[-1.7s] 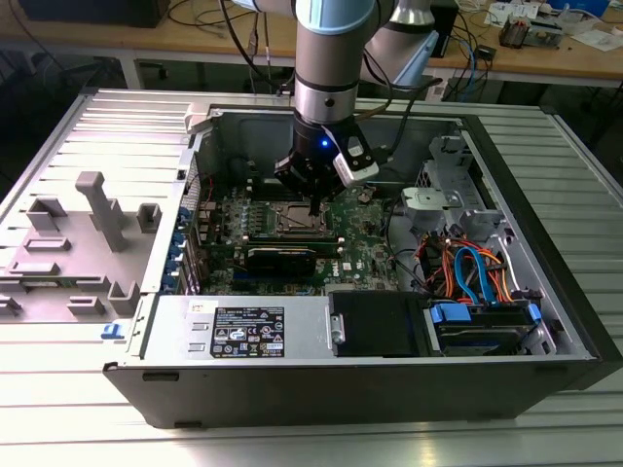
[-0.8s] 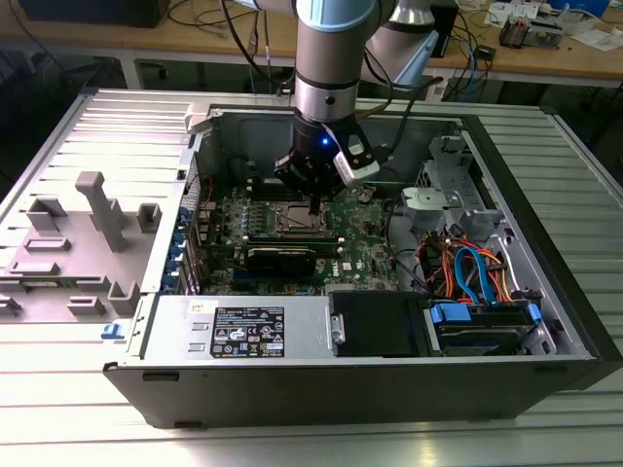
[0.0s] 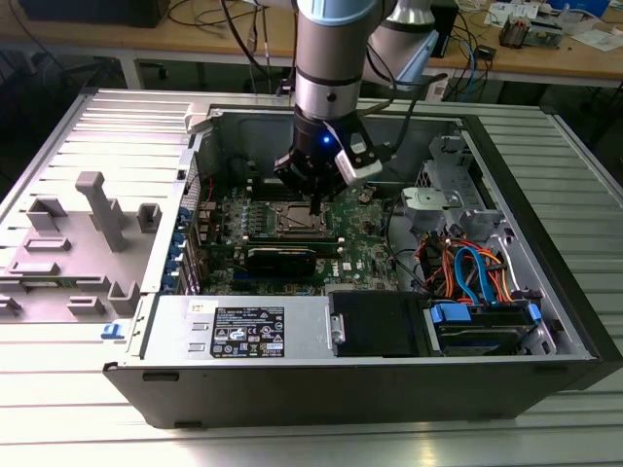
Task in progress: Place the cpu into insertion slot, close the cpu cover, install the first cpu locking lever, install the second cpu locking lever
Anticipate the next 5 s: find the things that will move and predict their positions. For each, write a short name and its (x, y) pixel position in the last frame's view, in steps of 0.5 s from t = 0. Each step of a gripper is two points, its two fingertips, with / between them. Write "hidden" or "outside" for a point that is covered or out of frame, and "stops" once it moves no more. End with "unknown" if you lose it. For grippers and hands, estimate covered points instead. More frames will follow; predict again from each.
gripper: (315, 209)/(314, 209) (315, 216)/(315, 216) (315, 219)/(315, 219) (315, 216)/(315, 216) (315, 216)/(315, 216) (315, 221)/(314, 221) (309, 221)/(308, 221) (301, 223)/(300, 223) (292, 225)/(292, 225) (282, 228)/(282, 228) (282, 228)/(282, 228)

